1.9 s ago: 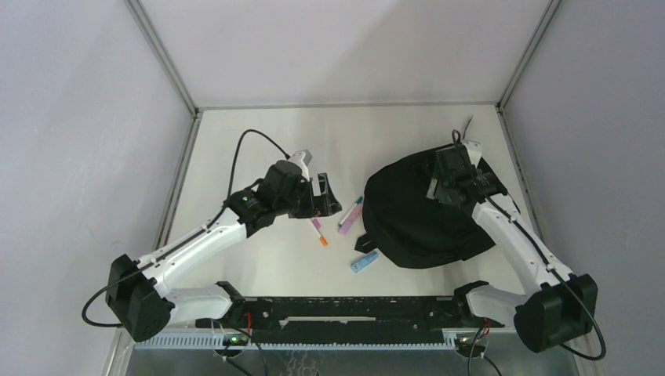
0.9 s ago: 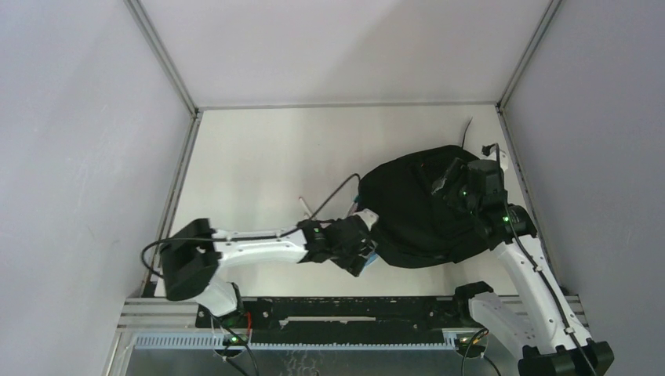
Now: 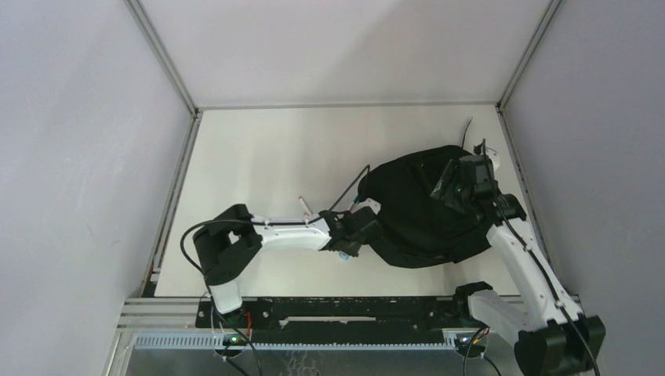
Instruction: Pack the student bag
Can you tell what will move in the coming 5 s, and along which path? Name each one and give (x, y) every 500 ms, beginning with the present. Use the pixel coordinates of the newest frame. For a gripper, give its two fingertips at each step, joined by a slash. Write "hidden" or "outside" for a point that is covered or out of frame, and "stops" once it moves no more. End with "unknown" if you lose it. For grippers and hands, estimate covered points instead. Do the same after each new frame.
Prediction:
black backpack: (430, 208) (429, 208) (416, 210) (423, 216) (428, 222) stops
short blue tube: (350, 250) (340, 238) (341, 214) (362, 210) (383, 207) (399, 207) (415, 207) (430, 208) (436, 217) stops
robot's left gripper: (348, 244)/(354, 247) (339, 232)/(345, 235) (338, 210)/(345, 211) (355, 208)/(361, 210) (382, 206)/(388, 207) (389, 210)/(395, 210) (426, 210)/(430, 208) (430, 204)/(435, 201) (426, 212)/(437, 208) (353, 216)/(367, 219) (323, 226)/(335, 229)
robot's right gripper: (437, 189)/(458, 199) (446, 196)/(462, 204) (414, 199)/(432, 201) (445, 196)/(445, 196) (444, 211)/(444, 211) (448, 211)/(448, 211) (444, 212)/(444, 212) stops

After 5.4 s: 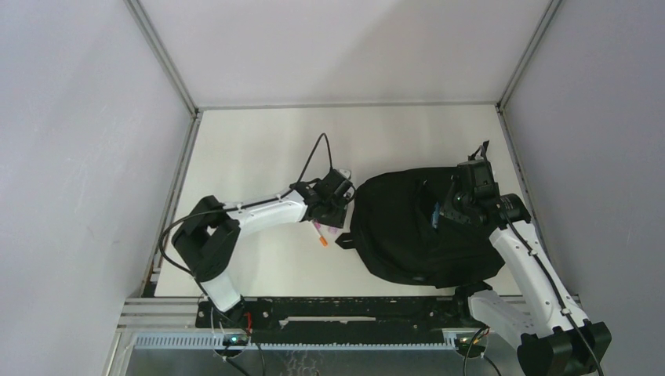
pink highlighter: (339, 218) (340, 220) (343, 215) (360, 176) (418, 203) (422, 207) (425, 210) (433, 213) hidden hidden hidden
robot's left gripper: (331, 221)/(342, 224) (333, 224)/(344, 227) (337, 225)/(339, 226) (352, 189)/(355, 190) (416, 214)/(419, 214) (428, 213)/(431, 212) (424, 218)/(427, 216) (428, 215)/(444, 208) (400, 216)/(416, 217) (322, 207)/(340, 213) (321, 215)/(337, 220)

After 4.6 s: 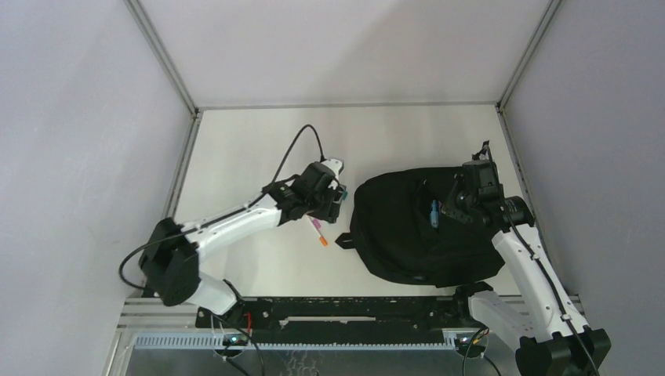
white marker with teal cap: (338, 208) (338, 208) (346, 197) (355, 185) (411, 214) (429, 215) stops
white marker with orange cap: (316, 230) (316, 230) (316, 230) (316, 230) (316, 230) (316, 230) (316, 230) (316, 230) (316, 230) (311, 231) (300, 235)
robot's left gripper: (319, 207)/(337, 213) (326, 213)/(339, 217) (336, 209)/(336, 209) (353, 190)/(353, 190) (411, 218)/(411, 218) (432, 215)/(432, 215) (429, 212)/(439, 209) (354, 208)/(367, 208) (307, 233)/(325, 229) (307, 238)/(320, 234) (302, 239)/(302, 239)

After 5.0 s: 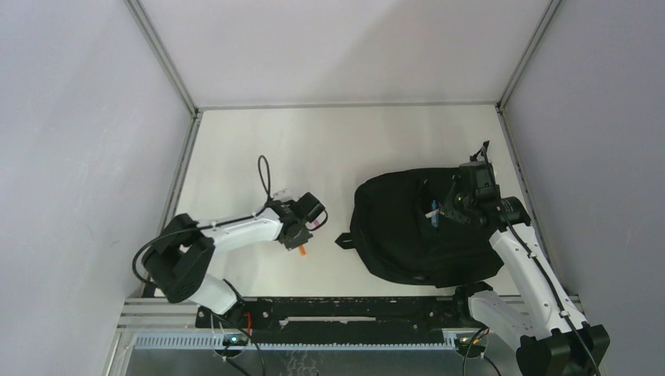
white marker with orange cap: (297, 237) (363, 221) (418, 209) (431, 211) (426, 205) stops
white marker with pink cap: (310, 212) (310, 212) (310, 212) (310, 212) (310, 212) (310, 212) (310, 212) (307, 213) (307, 201) (368, 208) (416, 214)
robot's left gripper: (299, 241)/(299, 241) (346, 212)/(346, 212) (417, 214)/(417, 214) (431, 216)/(431, 216) (427, 215)/(441, 208) (384, 216)/(395, 216) (301, 215)/(323, 210) (299, 224)/(311, 221) (303, 214)/(303, 214) (372, 216)/(372, 216) (420, 222)/(420, 222)

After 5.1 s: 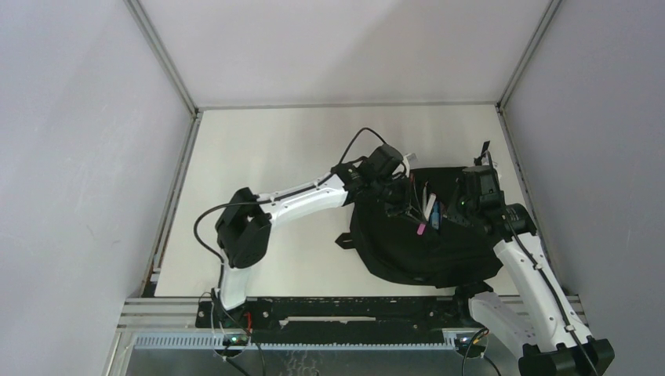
robot's left gripper: (424, 222)/(424, 222) (433, 221)/(433, 221) (429, 223)/(441, 219) (394, 200)/(404, 199) (384, 204)/(395, 202) (389, 205)/(403, 201) (407, 185)/(421, 179) (407, 186)/(419, 182) (415, 187)/(422, 184) (411, 185)/(420, 184) (402, 176)/(409, 185)
robot's right gripper: (446, 210)/(446, 210) (446, 210)/(446, 210) (448, 211)/(448, 211) (431, 219)/(436, 221) (430, 180)/(441, 186) (429, 176)/(429, 176) (433, 167)/(433, 167) (434, 175)/(434, 175) stops

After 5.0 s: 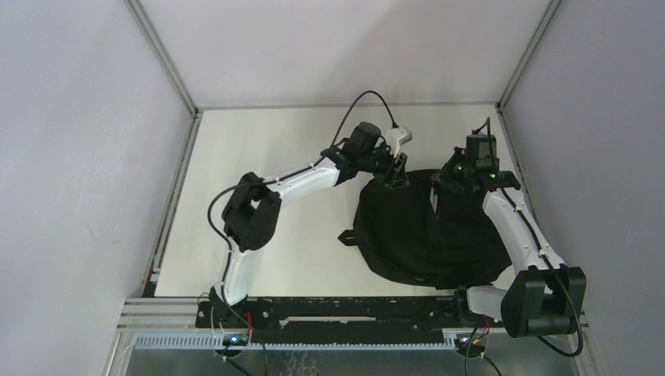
black backpack: (429, 230) (429, 230) (429, 230) (429, 230) (425, 227) (415, 220) (406, 214) (404, 215) (404, 215) (400, 216) (387, 217)
robot's left gripper: (402, 176)/(409, 184) (418, 173)/(423, 186) (425, 177)/(428, 190) (427, 182)/(428, 185) (428, 180)/(428, 180) (423, 170)/(423, 170) (399, 167)/(399, 167) (386, 147)/(396, 152) (346, 130)/(365, 134) (349, 183)/(352, 183) (362, 254)/(368, 257)
robot's right gripper: (435, 177)/(435, 177) (435, 178)/(435, 178) (435, 179)/(435, 179) (439, 180)/(439, 180) (442, 195)/(442, 195) (434, 220)/(434, 220) (424, 233)/(424, 233) (411, 226)/(430, 236) (436, 225)/(454, 238) (443, 240)/(456, 254) (416, 190)/(434, 201)

